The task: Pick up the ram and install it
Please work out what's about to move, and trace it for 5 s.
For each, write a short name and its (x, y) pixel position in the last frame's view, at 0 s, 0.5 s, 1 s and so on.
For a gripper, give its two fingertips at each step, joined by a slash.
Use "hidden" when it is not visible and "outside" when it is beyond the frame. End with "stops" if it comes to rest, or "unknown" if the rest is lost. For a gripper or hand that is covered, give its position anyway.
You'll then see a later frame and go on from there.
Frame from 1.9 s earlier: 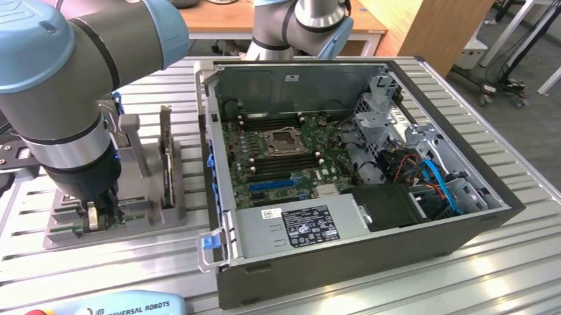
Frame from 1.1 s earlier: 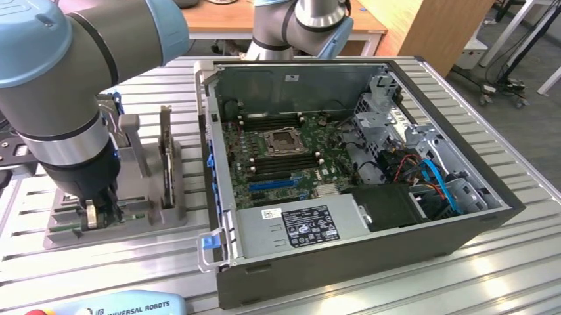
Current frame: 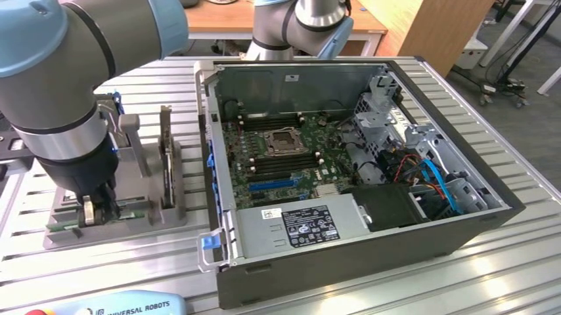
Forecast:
green RAM stick: (96, 220) (94, 218) (92, 215) (89, 211) (85, 205) (81, 200) (77, 195) (72, 187) (67, 179) (61, 171) (56, 165)
gripper: (111, 215)/(111, 216) (110, 213)/(110, 213) (108, 209)/(108, 210) (105, 205)/(105, 206) (103, 201)/(103, 202) (99, 195)/(99, 195) (96, 188)/(96, 189) (92, 181)/(92, 182) (87, 173)/(87, 174) (83, 165)/(83, 166) (79, 158)/(78, 159)

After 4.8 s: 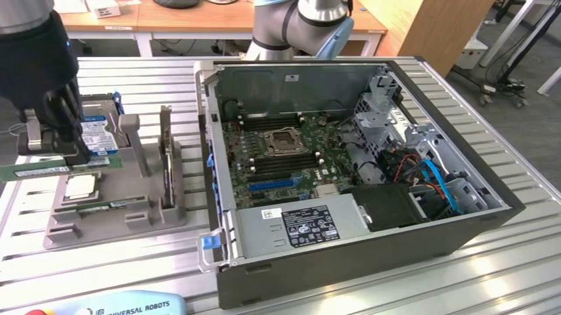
green RAM stick: (58, 167) (54, 162) (50, 155) (47, 148) (43, 142) (40, 137) (38, 132) (37, 128) (37, 126) (39, 125) (44, 125)
gripper: (80, 161)/(80, 162) (76, 154)/(76, 155) (73, 147)/(73, 148) (70, 142)/(70, 142) (66, 135)/(66, 136) (63, 128)/(62, 129) (59, 121)/(59, 122) (57, 118)/(57, 119) (57, 118)/(57, 119) (61, 117)/(60, 118) (67, 117)/(67, 118)

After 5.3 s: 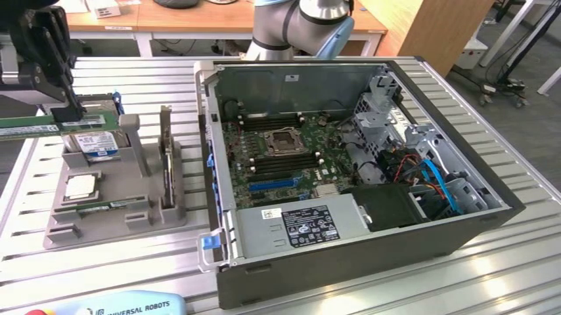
green RAM stick: (47, 125) (68, 124) (82, 123) (89, 123) (95, 122) (102, 122) (112, 121) (124, 121) (135, 120) (146, 119) (156, 118)
gripper: (71, 117)/(71, 118) (94, 116)/(93, 117) (109, 115)/(109, 116) (116, 115)/(115, 115) (121, 114)/(121, 115) (128, 114)/(128, 115) (136, 113)/(136, 114) (148, 113)/(148, 113) (159, 112)/(159, 113) (169, 112)/(169, 112) (180, 111)/(180, 112)

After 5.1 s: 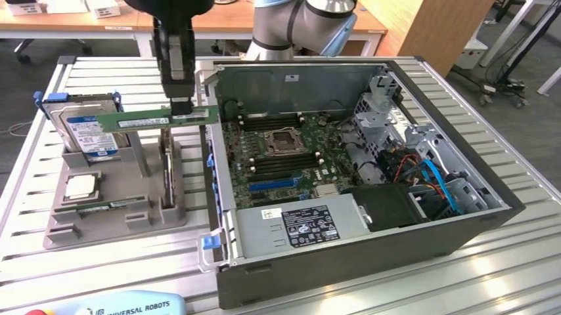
green RAM stick: (159, 118) (171, 117) (180, 117) (191, 116) (203, 116) (216, 115) (227, 114) (237, 114) (249, 112) (262, 111) (273, 111)
gripper: (182, 111)/(182, 112) (192, 110)/(192, 111) (203, 110)/(203, 110) (214, 109)/(214, 110) (225, 108)/(225, 109) (236, 108)/(236, 108) (247, 107)/(247, 108) (258, 106)/(258, 107) (270, 106)/(270, 106) (281, 105)/(281, 106) (292, 104)/(293, 105)

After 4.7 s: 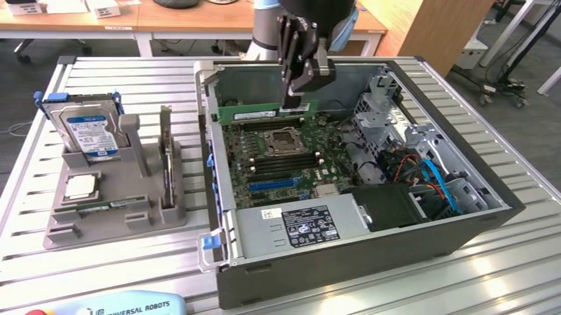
green RAM stick: (267, 111) (277, 111) (287, 110) (297, 109) (305, 109) (310, 108) (309, 106) (309, 105) (306, 100) (303, 96) (300, 91)
gripper: (286, 105)/(286, 105) (297, 104)/(297, 105) (308, 103)/(309, 104) (318, 103)/(318, 103) (325, 102)/(325, 103) (330, 102)/(330, 103) (329, 102)/(330, 102) (328, 99)/(328, 99) (325, 95)/(326, 95) (322, 90)/(323, 91) (319, 85)/(320, 85)

